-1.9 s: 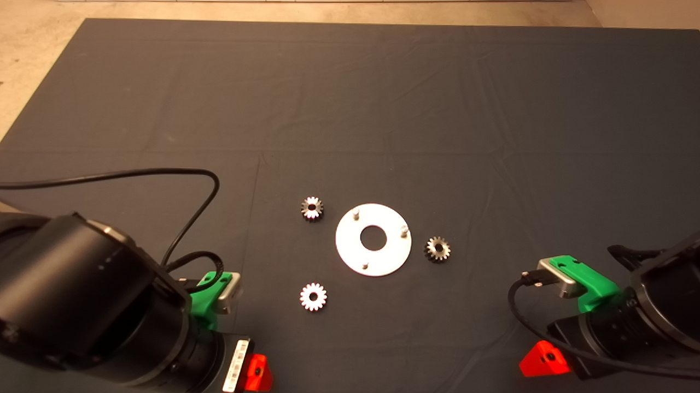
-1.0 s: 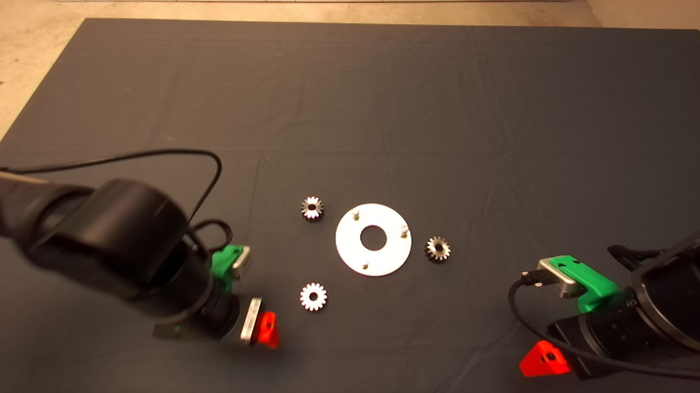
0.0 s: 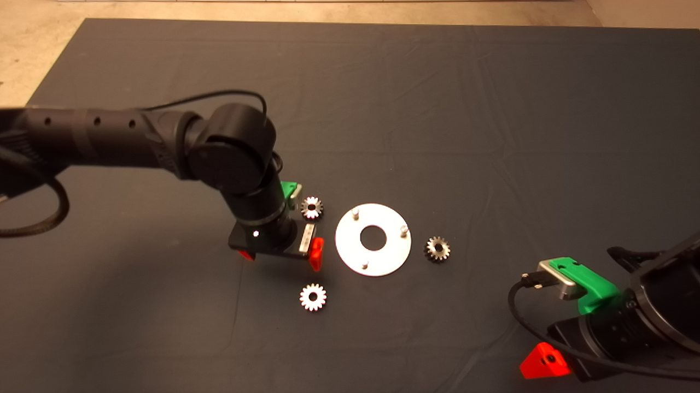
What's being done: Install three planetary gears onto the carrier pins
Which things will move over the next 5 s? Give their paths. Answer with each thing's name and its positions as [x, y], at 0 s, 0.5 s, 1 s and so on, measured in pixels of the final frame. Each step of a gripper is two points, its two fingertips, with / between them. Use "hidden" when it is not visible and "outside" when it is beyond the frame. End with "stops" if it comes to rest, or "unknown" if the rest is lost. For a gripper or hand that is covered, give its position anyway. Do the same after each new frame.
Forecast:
robot's left gripper: [258, 262]/[314, 267] [261, 237]/[315, 241] [292, 225]/[344, 230] [293, 225]/[345, 230] [294, 221]/[345, 229] [294, 216]/[345, 223] [299, 212]/[348, 218] [296, 208]/[345, 215] [297, 219]/[344, 227] [297, 216]/[343, 224] [296, 211]/[342, 219]
robot's right gripper: [530, 374]/[593, 359] [530, 375]/[593, 360] [532, 377]/[595, 362] [548, 369]/[613, 361] [545, 356]/[609, 348] [537, 331]/[598, 324] [533, 317]/[593, 311] stops

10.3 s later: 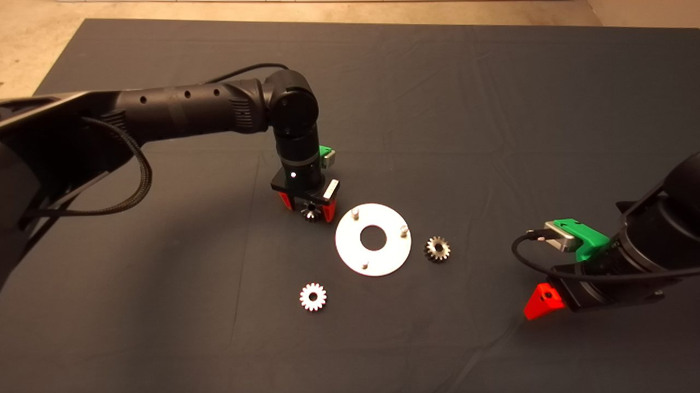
small metal gear: [313, 209] [312, 209] [312, 209] [311, 208] [311, 207] [311, 207] [310, 205] [319, 178] [325, 173] [329, 184] [334, 194]
robot's left gripper: [297, 210]/[329, 218] [299, 210]/[326, 217] [300, 210]/[324, 216] [302, 209]/[321, 214] [304, 209]/[320, 213] [304, 209]/[319, 213] [305, 209]/[319, 213] [310, 172]/[325, 175] [313, 175]/[329, 176] [322, 191]/[338, 193] [327, 196]/[344, 197]

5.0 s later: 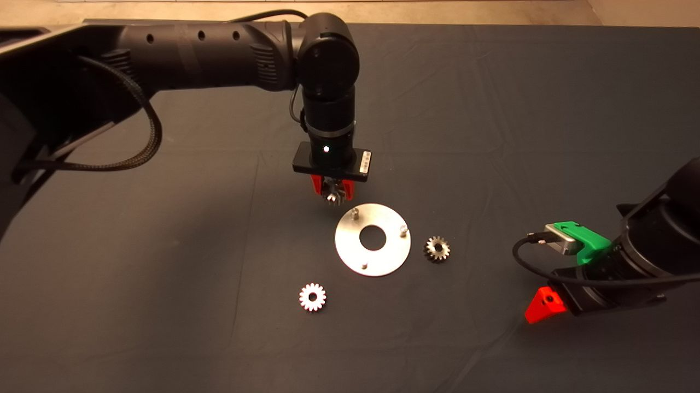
small metal gear: [334, 194] [340, 205] [346, 215] [352, 224] [355, 223] [358, 224] [356, 219] [354, 212] [353, 210] stops
robot's left gripper: [327, 196]/[344, 197] [342, 200]/[359, 203] [343, 211]/[360, 213] [346, 222]/[362, 225] [349, 221]/[366, 224] [352, 220]/[368, 223] [352, 217]/[368, 221] [348, 211]/[364, 214] stops

